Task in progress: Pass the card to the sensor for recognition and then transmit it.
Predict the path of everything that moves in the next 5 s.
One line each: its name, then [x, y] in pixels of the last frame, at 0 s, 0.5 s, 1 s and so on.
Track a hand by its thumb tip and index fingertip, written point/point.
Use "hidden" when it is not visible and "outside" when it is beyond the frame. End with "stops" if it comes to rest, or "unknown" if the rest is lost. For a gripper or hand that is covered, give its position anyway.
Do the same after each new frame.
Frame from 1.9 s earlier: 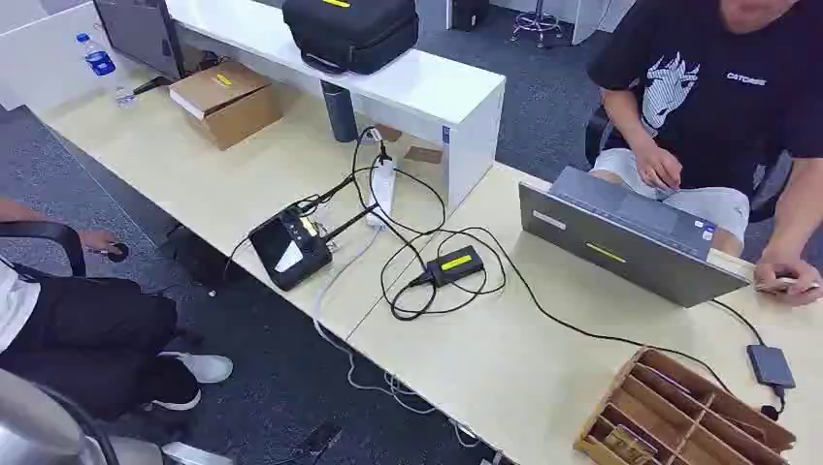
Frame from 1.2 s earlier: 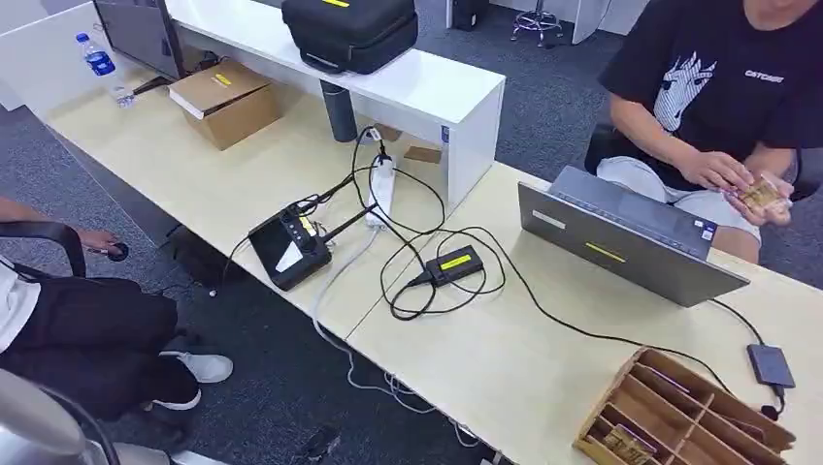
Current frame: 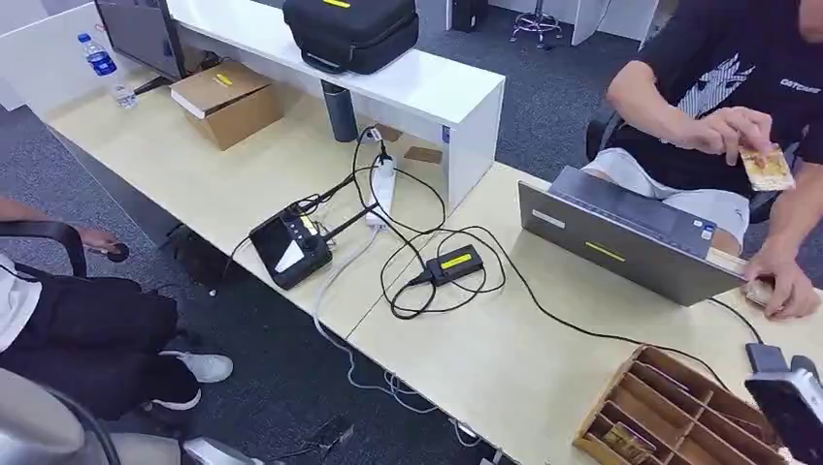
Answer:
gold trading card: [766, 167] [768, 263] [766, 286] [744, 299] [771, 382] hidden hidden hidden hidden hidden hidden
robot hand: [800, 360]/[821, 351] [791, 340]/[820, 325] [772, 300]/[795, 285] [745, 302]/[760, 284] [786, 386]/[800, 369] outside outside outside outside outside outside
left hand of person at laptop: [757, 143]/[768, 150] [760, 230]/[772, 240] [755, 252]/[759, 265] [710, 170]/[712, 186] [655, 169]/[653, 185] [637, 166]/[630, 182] [645, 171]/[638, 187] [656, 179]/[652, 195] stops
right hand of person at laptop: [747, 280]/[769, 312] [763, 280]/[785, 310] [762, 278]/[785, 309] [754, 272]/[783, 303] [743, 273]/[768, 307] [742, 274]/[763, 306] [739, 272]/[762, 304] stops

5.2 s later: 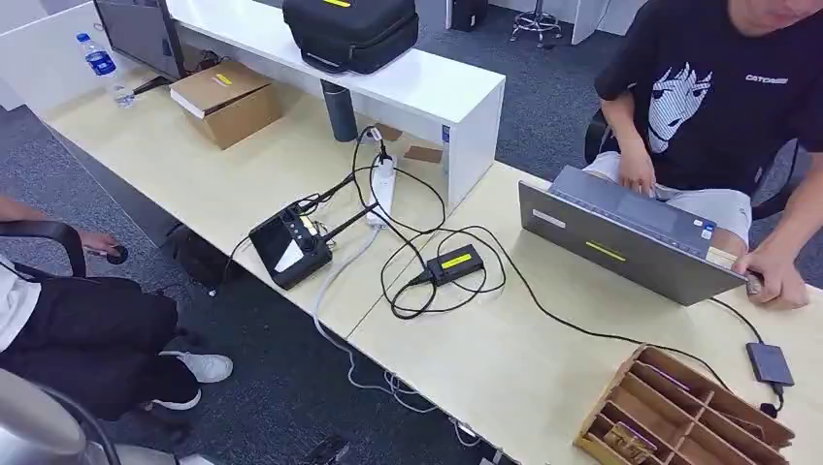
gold trading card: hidden hidden [808, 374] [763, 333] [713, 268] [751, 238] [760, 284] [774, 279] [775, 274] stops
stack of cards: [760, 284] [761, 279] [763, 276] hidden hidden [768, 278] [767, 284] [772, 283] [773, 281] stops
robot hand: outside outside [814, 383]/[821, 369] [772, 341]/[770, 323] [707, 295]/[698, 256] [665, 346]/[684, 245] [619, 393]/[682, 305] [630, 410]/[687, 330] [635, 403]/[676, 324] [640, 395]/[668, 320] [656, 389]/[673, 340]
left hand of person at laptop: [653, 180]/[649, 197] [674, 176]/[671, 191] [732, 200]/[746, 215] [729, 238]/[732, 257] [702, 245]/[694, 266] [747, 218]/[742, 242] [756, 266]/[758, 289] [768, 267]/[761, 287] [776, 267]/[764, 285] stops
right hand of person at laptop: [737, 271]/[757, 299] [742, 270]/[755, 295] [748, 265]/[761, 290] [752, 264]/[768, 289] [756, 261]/[777, 288] [755, 262]/[773, 297] [763, 263]/[768, 303] [771, 263]/[771, 297] [777, 262]/[768, 296] [778, 263]/[762, 294] [778, 263]/[760, 293]

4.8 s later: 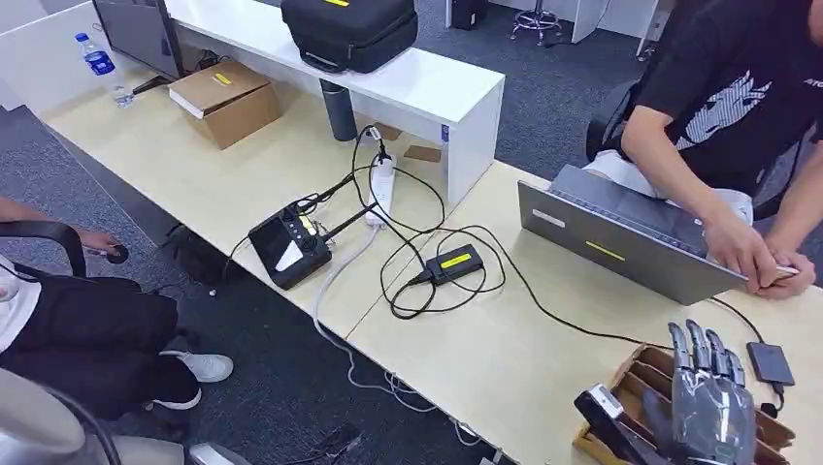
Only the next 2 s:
thin trading card: [664, 379] [667, 376] [701, 360] [756, 343] [748, 291]
robot hand: [649, 393]/[673, 324] [666, 384]/[674, 364] [697, 364]/[706, 349] [748, 342]/[760, 329] [766, 295]/[761, 284]
left hand of person at laptop: [775, 270]/[766, 285] [775, 270]/[766, 285] [775, 269]/[767, 284] [781, 258]/[768, 272] [776, 253]/[732, 274]

